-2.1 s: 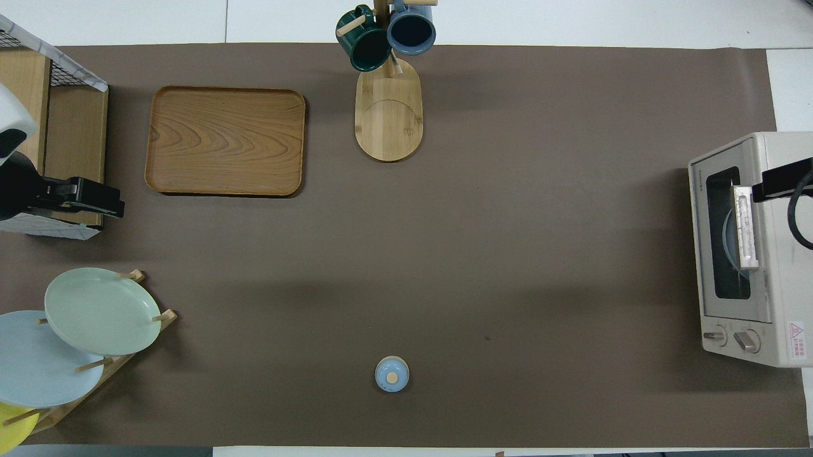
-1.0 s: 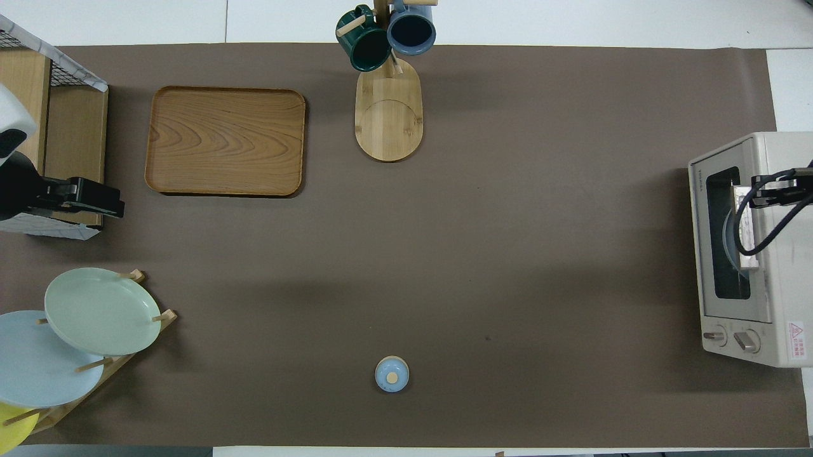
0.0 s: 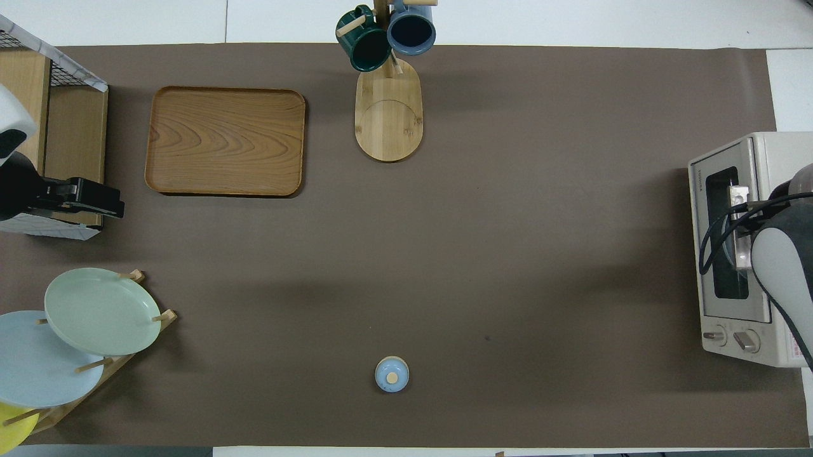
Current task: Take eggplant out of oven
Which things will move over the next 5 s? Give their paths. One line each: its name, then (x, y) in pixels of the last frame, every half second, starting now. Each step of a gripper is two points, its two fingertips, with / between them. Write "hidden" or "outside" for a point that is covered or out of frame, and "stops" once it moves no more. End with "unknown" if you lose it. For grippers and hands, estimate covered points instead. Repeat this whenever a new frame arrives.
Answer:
toaster oven door: (729, 232) (698, 232) (670, 235) (660, 238) stops
light blue plate: (765, 239) hidden hidden hidden (722, 243) (716, 240) (716, 235) (718, 232) (713, 231) hidden (416, 254)
robot's right gripper: (746, 227)/(745, 227) (692, 217)/(691, 217) (617, 215)/(617, 215) (607, 215)/(607, 215) (615, 216)/(607, 215) (700, 233)/(670, 229) (690, 227)/(665, 224) (674, 233)/(666, 232) (599, 225)/(598, 225) (440, 240)/(439, 240) (365, 249)/(364, 249)

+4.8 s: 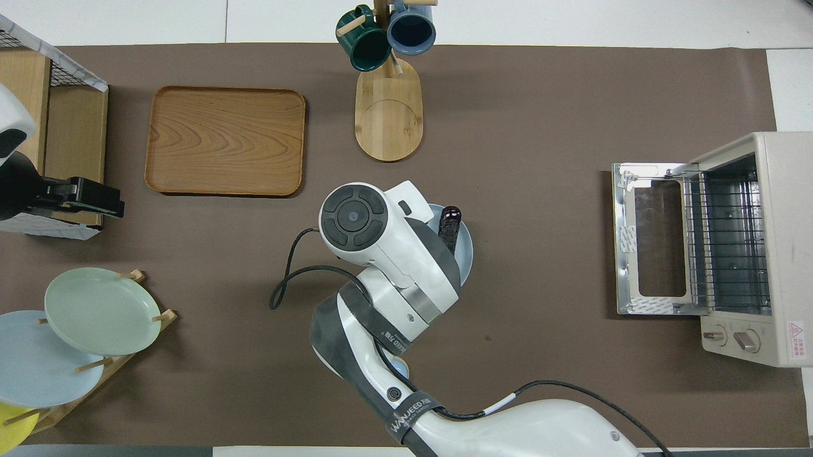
toaster oven door: (659, 239) (659, 239) (659, 239) (659, 239) (659, 239) (664, 237) (694, 232) (721, 231) (730, 232) stops
light blue plate: (426, 251) (396, 259) stops
dark purple eggplant: (443, 250) (413, 260) (390, 264) (407, 264) (413, 264) (413, 264) (413, 264) (413, 264) (412, 263) (362, 239) (249, 192)
robot's left gripper: (115, 207)/(46, 207) (115, 207)/(46, 207) (116, 207)/(47, 207) (125, 209)/(57, 207) (243, 227)/(179, 218) (369, 247)/(317, 236) (422, 252)/(377, 241) (428, 250)/(384, 241) (418, 247)/(394, 242) (379, 219)/(361, 217) (264, 170)/(245, 170)
robot's right gripper: (380, 247)/(378, 247) (361, 255)/(349, 252) (465, 214)/(457, 212) (575, 236)/(575, 236) (606, 244)/(605, 245) (617, 242)/(617, 242) (684, 236)/(683, 236) (734, 235)/(733, 235) (787, 213)/(749, 219) outside/(749, 209) outside/(752, 218)

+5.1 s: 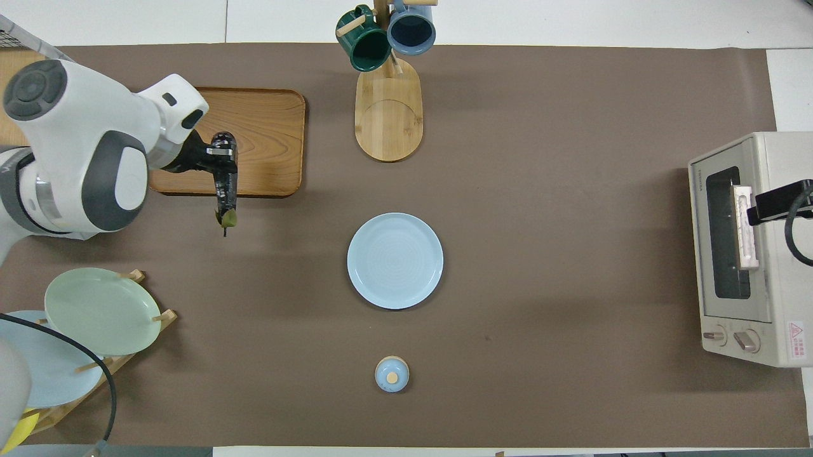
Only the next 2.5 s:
dark purple eggplant: (225, 182) (215, 160) stops
robot's left gripper: (235, 164)/(217, 164) (220, 142)/(203, 143) (222, 137)/(182, 136) (181, 137)/(132, 138) (84, 170)/(19, 173) (88, 226)/(19, 233)

